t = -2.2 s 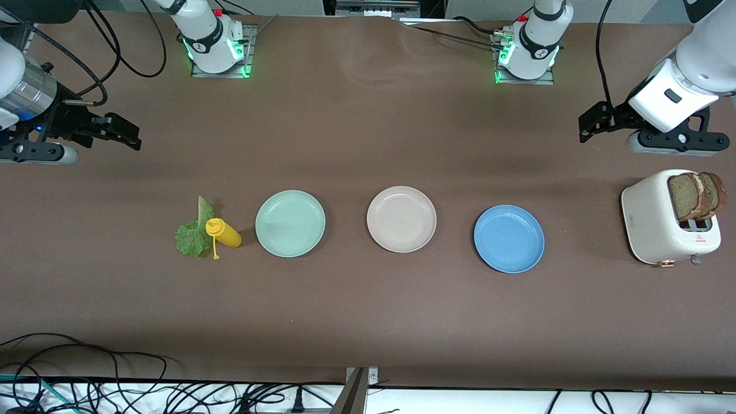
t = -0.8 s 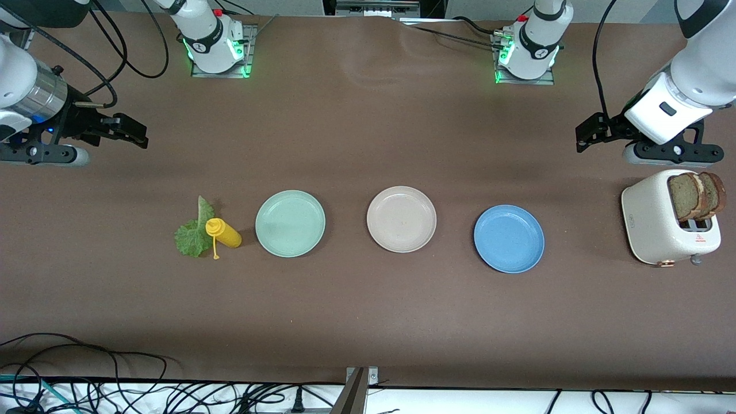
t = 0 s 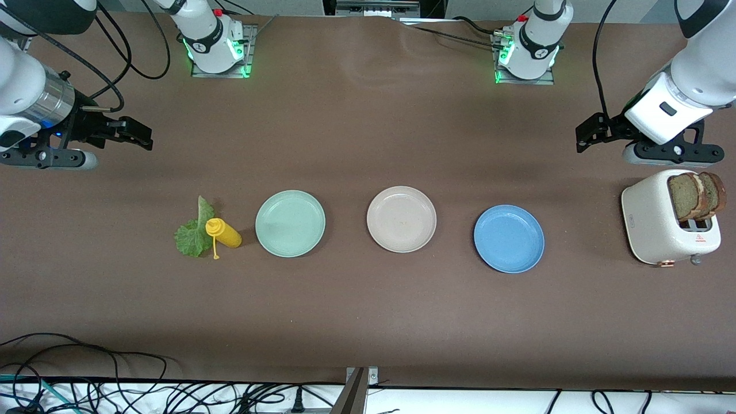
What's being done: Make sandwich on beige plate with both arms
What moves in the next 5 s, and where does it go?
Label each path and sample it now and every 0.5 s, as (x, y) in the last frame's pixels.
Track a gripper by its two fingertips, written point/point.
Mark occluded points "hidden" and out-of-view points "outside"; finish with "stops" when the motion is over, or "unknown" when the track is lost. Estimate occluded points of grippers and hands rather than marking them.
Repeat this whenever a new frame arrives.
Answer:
robot's left gripper: (579, 148)/(624, 151) (580, 148)/(625, 151) (580, 148)/(625, 151) (580, 148)/(625, 151) (580, 148)/(625, 151) (581, 149)/(626, 152) (581, 150)/(626, 153) (581, 150)/(626, 153) (581, 150)/(626, 153) (582, 150)/(627, 153) (592, 160)/(636, 161)
robot's right gripper: (105, 144)/(148, 146) (106, 146)/(150, 148) (104, 147)/(148, 148) (104, 147)/(148, 148) (104, 147)/(148, 148) (105, 149)/(148, 149) (103, 150)/(146, 150) (101, 151)/(144, 150) (96, 157)/(139, 153) (99, 169)/(139, 163) (100, 180)/(138, 171)

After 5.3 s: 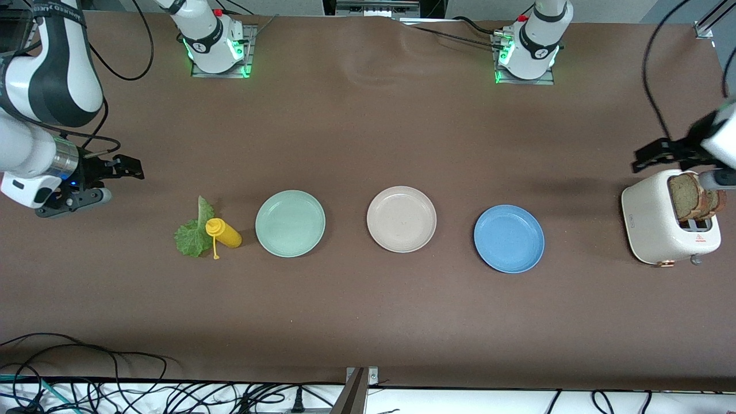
brown bread slice: (684, 199) (684, 199) (684, 199) (684, 199) (684, 199) (684, 199) (687, 200) (688, 204) (643, 212) (535, 212) (447, 209)
robot's left gripper: (635, 168)/(679, 168) (680, 192)/(724, 191) (671, 201)/(712, 200) (664, 198)/(704, 198) (669, 196)/(709, 196) (668, 194)/(698, 194) (683, 196)/(688, 196) (701, 196)/(707, 196) (662, 200)/(667, 201) (541, 200)/(544, 203) (455, 208)/(458, 209)
robot's right gripper: (104, 187)/(140, 176) (129, 207)/(159, 191) (146, 214)/(172, 200) (157, 219)/(183, 209) (166, 217)/(192, 215) (169, 218)/(195, 220) (176, 221)/(202, 225) (178, 224)/(203, 228) (185, 229)/(198, 231) (191, 228)/(193, 228) (183, 221)/(185, 221)

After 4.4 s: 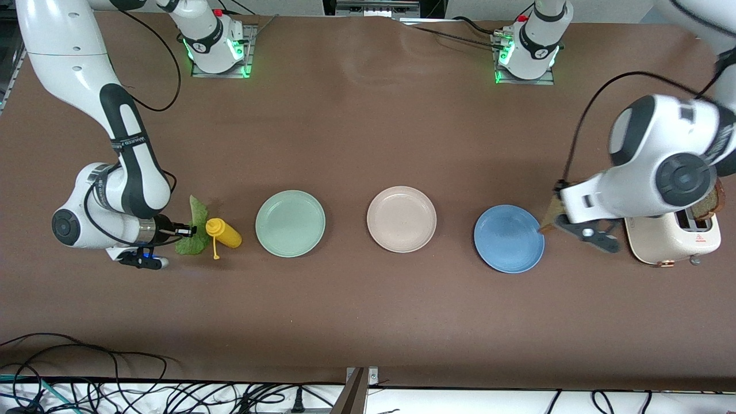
brown bread slice: (554, 213) (456, 209) (409, 209) (400, 208) (404, 216) stops
green lettuce leaf: (193, 229) (191, 223) (171, 209) (166, 188) (205, 177) (272, 189) (328, 206) (376, 219) (395, 223) (406, 223) (401, 244)
robot's left gripper: (565, 202)/(569, 203) (466, 204)/(469, 206) (414, 207)/(416, 208) (408, 207)/(410, 208) (415, 214)/(427, 221) (452, 226)/(471, 240) (504, 219)/(533, 234) (554, 176)/(594, 190) (572, 162)/(616, 173) (572, 161)/(616, 172) (578, 163)/(622, 173)
robot's right gripper: (191, 229)/(193, 229) (187, 223)/(188, 223) (165, 210)/(166, 210) (157, 187)/(159, 187) (199, 177)/(201, 177) (265, 188)/(267, 189) (327, 204)/(328, 205) (373, 215)/(374, 216) (394, 216)/(395, 217) (404, 217)/(408, 219) (392, 209)/(414, 222)

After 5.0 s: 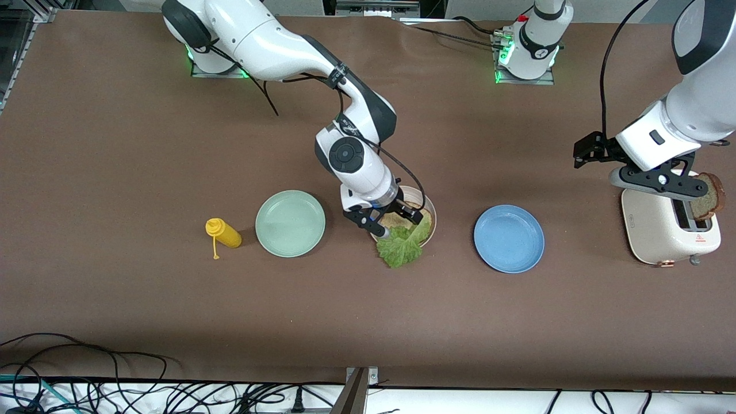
robot's left gripper: (578, 163)/(622, 173) (576, 164)/(621, 173) (576, 164)/(620, 174) (576, 164)/(621, 174) (578, 165)/(622, 174) (578, 165)/(622, 174) (577, 164)/(621, 174) (577, 164)/(621, 174) (578, 165)/(622, 174) (611, 174)/(654, 178) (609, 176)/(652, 181)
robot's right gripper: (393, 209)/(414, 222) (365, 214)/(391, 230) (318, 214)/(348, 230) (277, 198)/(311, 211) (217, 191)/(252, 196) (182, 199)/(216, 192) (164, 217)/(196, 200) (158, 217)/(187, 195) (166, 222)/(190, 196) (183, 230)/(201, 203) (191, 235)/(208, 208)

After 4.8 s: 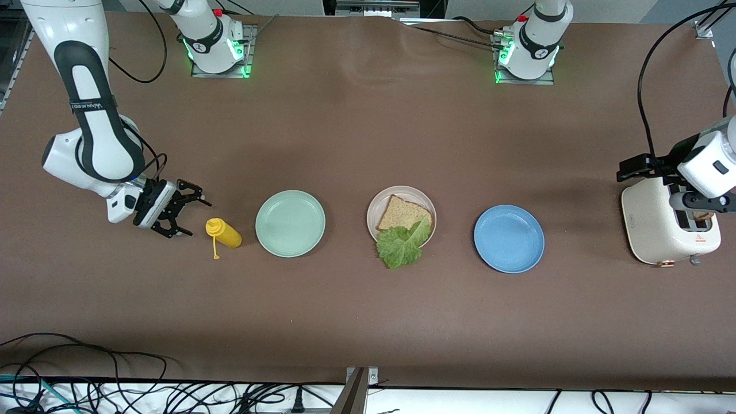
yellow mustard bottle: (224, 232) (224, 232) (224, 232) (224, 232) (224, 233) (224, 236) (228, 239) (236, 237) (274, 223) (314, 207) (332, 195)
robot's left gripper: (618, 177)/(660, 180) (600, 175)/(643, 181) (592, 171)/(634, 178) stops
robot's right gripper: (191, 233)/(208, 206) (194, 236)/(212, 208) (206, 240)/(223, 213) (211, 246)/(227, 219) (217, 248)/(233, 221) (226, 245)/(234, 234) (229, 245)/(234, 237) (235, 239)/(239, 235) (258, 227)/(262, 224) (302, 202)/(306, 198) (330, 197)/(334, 194)

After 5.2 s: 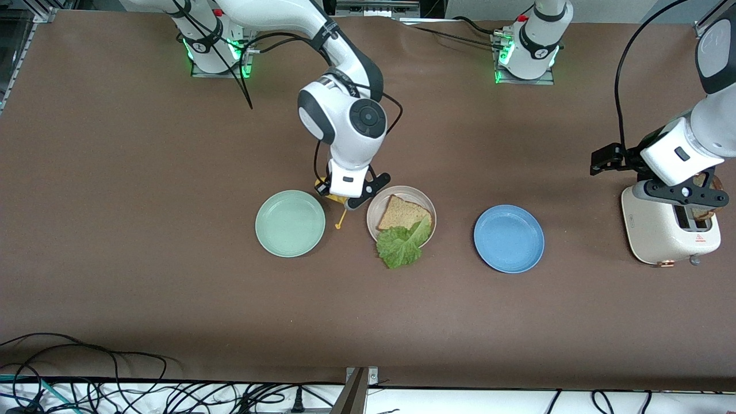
yellow mustard bottle: (332, 191) (334, 181) (340, 181) (345, 186) (347, 191) (340, 193) (326, 195) (313, 196) (291, 199) (230, 211) (200, 222)
robot's right gripper: (330, 193)/(334, 190) (326, 180)/(329, 177) (330, 182)/(333, 179) (338, 187)/(341, 185) (335, 192)/(337, 190) (332, 195)/(334, 191) (330, 194)/(331, 190) (327, 198)/(329, 194) (289, 198)/(293, 194) (216, 203)/(221, 199) (178, 218)/(183, 214)

